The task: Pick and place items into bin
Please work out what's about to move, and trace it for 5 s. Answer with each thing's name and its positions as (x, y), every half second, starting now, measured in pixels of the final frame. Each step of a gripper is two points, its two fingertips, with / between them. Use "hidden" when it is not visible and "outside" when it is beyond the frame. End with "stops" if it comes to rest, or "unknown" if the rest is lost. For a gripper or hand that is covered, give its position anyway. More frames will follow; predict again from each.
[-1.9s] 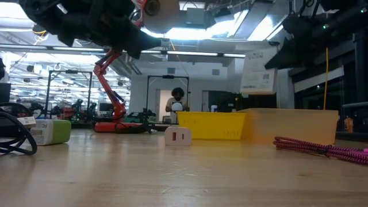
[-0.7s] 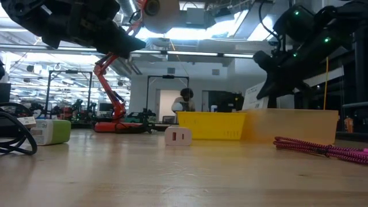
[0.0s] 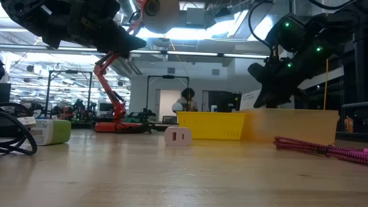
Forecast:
white cardboard box: (253, 110) (258, 116) (262, 117) (266, 117) hidden hidden hidden hidden hidden hidden hidden
robot's left gripper: (144, 44)/(144, 44) (145, 43)/(145, 43) (145, 43)/(145, 43) (145, 43)/(145, 43) (145, 43)/(145, 43) (142, 64)/(142, 64) (130, 68)/(130, 68) (98, 53)/(98, 53) (55, 50)/(54, 50) outside outside
robot's right gripper: (255, 112)/(257, 113) (254, 111)/(261, 113) (261, 108)/(270, 108) (268, 110)/(276, 111) (260, 102)/(266, 104) (257, 81)/(260, 82) (241, 67)/(241, 67) (239, 65)/(239, 65) (238, 66)/(238, 67) (237, 64)/(237, 64) (237, 61)/(237, 61)

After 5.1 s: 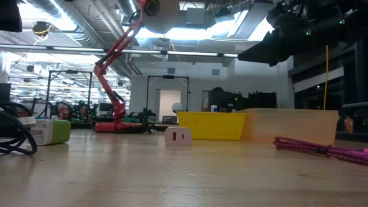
coiled black cable: (10, 128) (10, 128) (9, 129) (5, 125) (3, 117) (12, 71) (32, 22) (78, 14) (124, 30) (151, 34) (163, 33)
robot's left gripper: outside outside outside outside outside outside (43, 6)/outside (116, 0)/outside (156, 12)/(153, 9) (171, 24)/(169, 22) (170, 23)/(168, 22)
robot's right gripper: (237, 61)/(237, 61) (237, 61)/(237, 61) (237, 61)/(237, 61) (237, 62)/(237, 62) (237, 62)/(237, 62) (237, 62)/(237, 62) (237, 62)/(237, 62) (237, 62)/(237, 62) (240, 71)/(240, 71) (237, 54)/(237, 55) (236, 48)/(236, 49)

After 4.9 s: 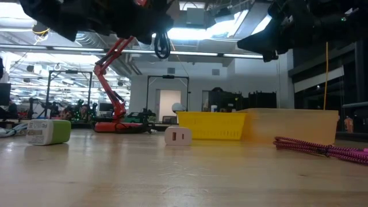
coiled black cable: (162, 31) (167, 41) (179, 64) (199, 79) (202, 87) (199, 93) (197, 99) hidden hidden hidden hidden
robot's left gripper: (171, 22)/(169, 20) (173, 42)/(173, 41) (184, 64)/(185, 63) (205, 82)/(207, 83) (202, 92)/(203, 92) (201, 94)/(202, 94) (199, 102)/(200, 102) (201, 116)/(201, 117) (200, 116)/(201, 118) (202, 112)/(205, 115) (211, 65)/(213, 66)

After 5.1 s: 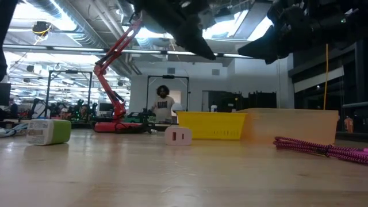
robot's left gripper: (211, 58)/(212, 58) (191, 57)/(191, 57) (160, 35)/(160, 35) (131, 34)/(131, 34) (122, 35)/(122, 34) (129, 41)/(127, 37) (96, 54)/(96, 51) (83, 41)/(84, 39) outside (44, 77)/(45, 74) (39, 92)/(43, 87)
robot's right gripper: (237, 56)/(236, 56) (239, 63)/(239, 64) (239, 64)/(239, 64) (241, 57)/(241, 58) (242, 57)/(241, 57) (243, 62)/(243, 63) (247, 73)/(247, 73) (250, 78)/(249, 78) (245, 82)/(245, 82) stops

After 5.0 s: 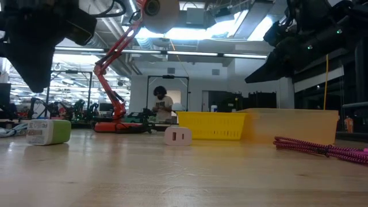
green and white charger: (48, 132) (48, 132) (48, 132) (47, 132) (43, 132) (39, 132) (52, 102) (110, 59) (132, 46) (146, 41) (159, 36)
robot's left gripper: (39, 92)/(43, 87) (36, 109)/(44, 107) (42, 115)/(56, 113) (53, 115)/(70, 112) (38, 137)/(53, 139) (40, 136)/(47, 138) (55, 109)/(59, 107) (118, 65)/(118, 61) (159, 48)/(157, 41) (164, 38)/(162, 31) (166, 39)/(165, 33)

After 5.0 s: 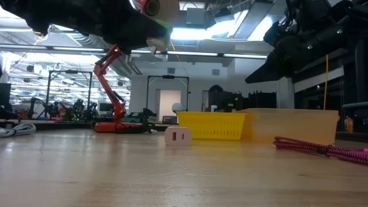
green and white charger: (159, 36) (187, 56) (210, 63) (215, 76) (210, 85) (208, 97) hidden hidden hidden hidden hidden
robot's left gripper: (166, 39)/(165, 33) (192, 56)/(193, 51) (221, 62)/(223, 59) (220, 76)/(222, 75) (209, 86)/(212, 87) (207, 104)/(210, 104) (207, 104)/(210, 105) (211, 96)/(215, 96) (211, 73)/(212, 73) (183, 51)/(183, 51) (147, 48)/(147, 48)
robot's right gripper: (244, 84)/(244, 84) (244, 86)/(244, 86) (240, 94)/(240, 94) (238, 89)/(238, 89) (237, 86)/(237, 86) (235, 82)/(235, 82) (235, 82)/(235, 82) (235, 82)/(235, 82) (236, 83)/(236, 84) (242, 78)/(242, 78) (251, 77)/(251, 78)

